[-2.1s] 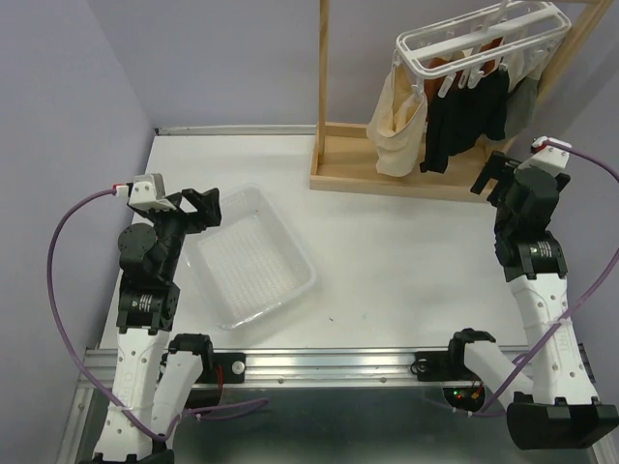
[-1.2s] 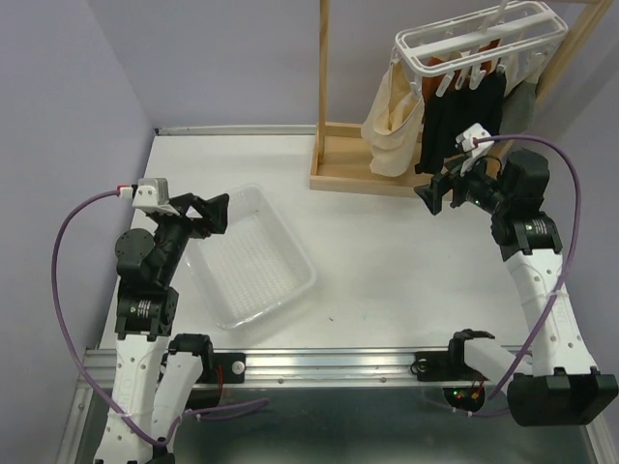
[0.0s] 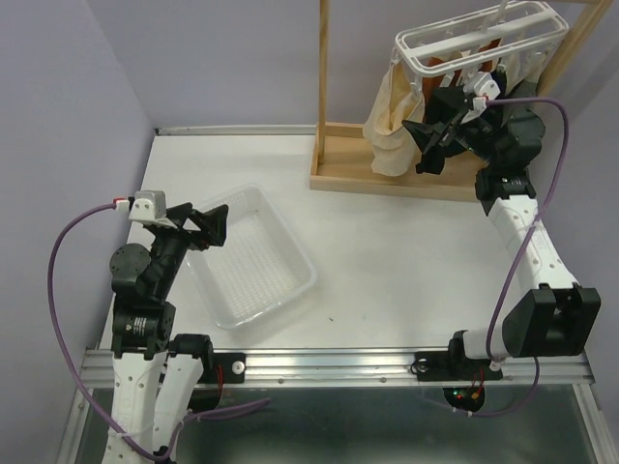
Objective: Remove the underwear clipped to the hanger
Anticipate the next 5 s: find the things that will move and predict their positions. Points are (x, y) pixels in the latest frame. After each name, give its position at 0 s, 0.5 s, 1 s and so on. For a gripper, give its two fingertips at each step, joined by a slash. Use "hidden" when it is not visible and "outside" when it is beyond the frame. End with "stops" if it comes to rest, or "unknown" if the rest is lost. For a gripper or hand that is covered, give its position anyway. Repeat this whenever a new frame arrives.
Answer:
cream underwear: (394, 122) (394, 122) (391, 119) (393, 120) (390, 114) (387, 111) (383, 106) (382, 106) (374, 108) (377, 125) (385, 137)
black underwear: (459, 119) (460, 119) (458, 116) (459, 118) (454, 116) (451, 116) (448, 115) (442, 116) (446, 115) (455, 120) (464, 125)
grey underwear with cream waistband: (520, 95) (521, 95) (521, 95) (522, 96) (522, 99) (522, 102) (520, 106) (519, 112) (526, 110) (521, 101) (514, 88)
rust-orange underwear: (453, 82) (454, 82) (452, 81) (453, 81) (452, 80) (456, 81) (460, 83) (463, 85) (466, 85) (448, 88) (439, 90)
robot's left gripper: (191, 203)/(225, 204) (192, 200)/(226, 201) (194, 195)/(228, 196) (195, 194)/(229, 194) (197, 194)/(229, 194) (197, 194)/(229, 194) (197, 194)/(229, 194) (197, 194)/(229, 194) (198, 194)/(230, 193) (213, 189)/(242, 189) (288, 154)/(315, 164)
robot's right gripper: (403, 118)/(431, 89) (406, 104)/(436, 75) (400, 104)/(429, 76) (391, 98)/(418, 73) (395, 85)/(417, 67) (392, 78)/(412, 64) (393, 70)/(407, 62) (387, 64)/(397, 57) (390, 60)/(394, 58) (398, 75)/(402, 72) (423, 93)/(427, 90)

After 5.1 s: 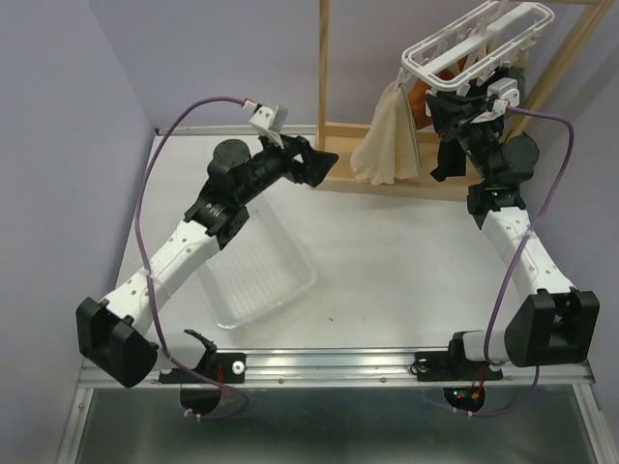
cream underwear: (387, 139) (384, 137) (382, 136) (383, 137) (383, 131) (382, 138) (378, 155) (373, 172) stops
grey underwear with cream waistband: (513, 85) (514, 86) (516, 87) (516, 87) (516, 87) (516, 87) (515, 89) (513, 91) (506, 97) stops
robot's left gripper: (308, 142)/(335, 155) (353, 99)/(385, 113) (369, 76)/(401, 92) (371, 74)/(404, 87) (375, 62)/(408, 75) (383, 60)/(413, 73) (396, 56)/(406, 61) (383, 63)/(411, 76) (341, 94)/(372, 106) (362, 152)/(385, 154) (360, 156)/(380, 154)
robot's right gripper: (424, 95)/(428, 92) (424, 97)/(428, 94) (424, 97)/(428, 94) (423, 97)/(427, 95) (422, 98)/(426, 95) (421, 98)/(426, 96) (421, 98)/(425, 96) (416, 102)/(428, 94) (414, 127)/(443, 106) (421, 176)/(455, 158) (429, 209)/(461, 206)

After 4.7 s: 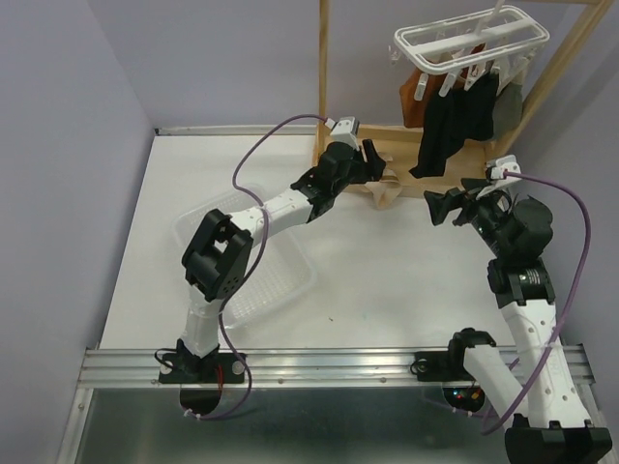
cream underwear: (371, 176) (371, 176) (371, 176) (371, 177) (349, 140) (309, 161) (272, 199) (257, 261) stops
robot's left gripper: (362, 162)/(383, 161) (361, 161)/(380, 159) (363, 169)/(380, 169) (375, 168)/(375, 168) (344, 96)/(344, 96) (286, 112)/(286, 112) (253, 164)/(253, 164) (232, 212)/(262, 207) (216, 211)/(249, 202) stops
robot's right gripper: (426, 189)/(460, 179) (430, 209)/(463, 208) (432, 210)/(464, 210) (432, 210)/(463, 210) (430, 212)/(462, 209) (423, 213)/(453, 203) (421, 202)/(450, 189) (433, 163)/(465, 148) (439, 102)/(467, 90) (438, 90)/(459, 84) (436, 84)/(452, 79)

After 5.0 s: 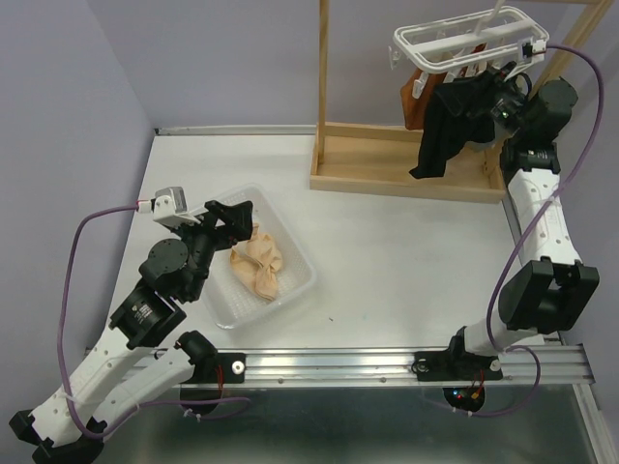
black underwear: (455, 122) (452, 124) (483, 133) (443, 144) (471, 134) (458, 138) (452, 137) (452, 136) (437, 151) (427, 154) (431, 153)
grey underwear with cream waistband: (500, 105) (500, 105) (504, 107) (496, 113) (507, 108) (503, 111) (498, 113) (501, 112) (501, 115) (506, 136) (508, 141)
rust-orange underwear: (438, 90) (438, 90) (439, 92) (432, 94) (438, 93) (436, 94) (434, 93) (436, 94) (437, 95) (449, 94) (456, 94)
robot's left gripper: (219, 209)/(251, 202) (225, 207)/(257, 200) (240, 200)/(272, 197) (253, 194)/(285, 195) (258, 190)/(290, 192) (261, 191)/(292, 194) (270, 193)/(301, 197) (293, 193)/(322, 199) (346, 171)/(373, 189) (389, 181)/(412, 204) (405, 168)/(428, 189)
robot's right gripper: (436, 84)/(452, 79) (442, 75)/(446, 74) (439, 77)/(450, 73) (466, 102)/(488, 93) (480, 121)/(504, 120) (474, 131)/(497, 130) (454, 136)/(472, 132) (457, 138)/(457, 138) (440, 155)/(440, 155) (416, 162)/(416, 162) (412, 162)/(412, 162)

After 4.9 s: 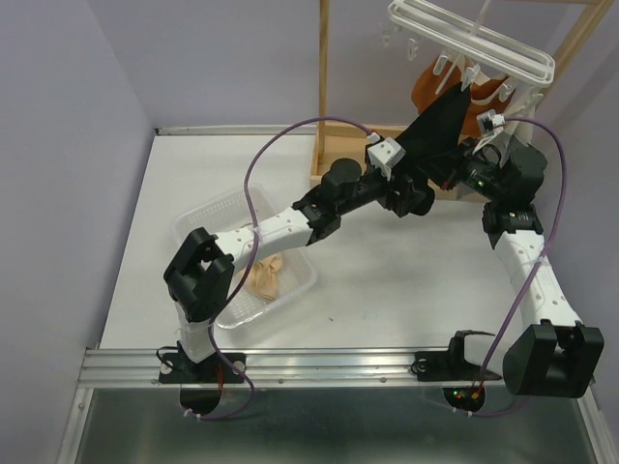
black underwear: (430, 154) (434, 148) (434, 146) (435, 147) (435, 147) (435, 148) (435, 149) (421, 182) (396, 186) (314, 195) (255, 226)
grey underwear with cream waistband: (509, 141) (507, 141) (502, 144) (493, 147) (494, 147) (489, 146) (490, 139) (484, 135) (484, 131) (493, 132) (499, 132)
rust-orange underwear: (457, 95) (454, 93) (448, 90) (447, 91) (447, 92) (447, 92) (439, 89) (433, 93) (436, 95) (442, 93) (442, 92)
robot's left gripper: (401, 170)/(425, 193) (422, 175)/(422, 175) (415, 181)/(415, 181) (417, 181)/(417, 181) (418, 181)/(418, 181) (418, 181)/(418, 181) (419, 182)/(419, 182) (420, 182)/(420, 182) (405, 181)/(405, 181) (315, 178)/(315, 178) (254, 205)/(254, 205)
robot's right gripper: (412, 162)/(412, 162) (411, 162)/(411, 162) (420, 159)/(437, 151) (448, 95)/(470, 93) (463, 72)/(482, 75) (458, 70)/(477, 73) (456, 67)/(474, 70) (462, 63)/(469, 64) (454, 70)/(477, 72) (452, 108)/(487, 104) (454, 146)/(490, 143)

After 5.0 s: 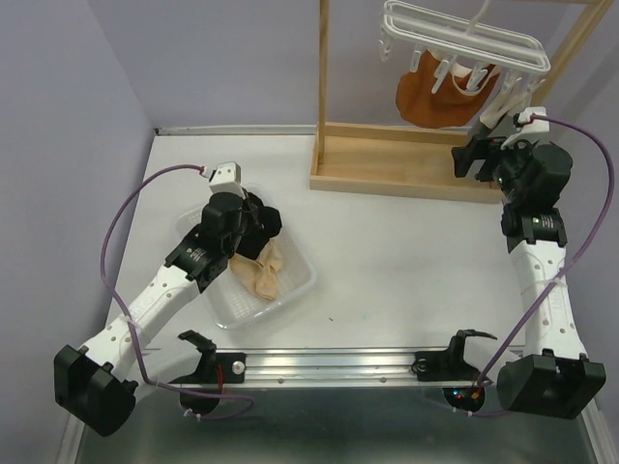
grey underwear with cream waistband: (499, 131) (495, 132) (495, 133) (494, 133) (493, 133) (485, 133) (465, 138) (440, 144) (441, 144) (441, 149) (440, 154)
rust-orange underwear: (442, 92) (443, 93) (442, 92) (443, 93) (443, 92) (448, 93) (451, 93) (453, 92) (455, 93) (455, 95) (455, 98)
robot's left gripper: (254, 208)/(254, 208) (226, 210)/(259, 202) (212, 199)/(246, 196) (228, 195)/(261, 196) (241, 189)/(271, 192) (267, 185)/(294, 192) (317, 162)/(342, 176) (363, 149)/(387, 170) (403, 136)/(424, 158) (421, 138)/(421, 138) (406, 145)/(406, 145)
robot's right gripper: (455, 147)/(491, 145) (470, 155)/(505, 157) (497, 151)/(525, 161) (499, 136)/(526, 140) (499, 127)/(521, 127) (497, 127)/(497, 127) (447, 120)/(447, 120) (415, 118)/(415, 118) (414, 116)/(414, 116) (413, 116)/(413, 116) (432, 132)/(452, 124)

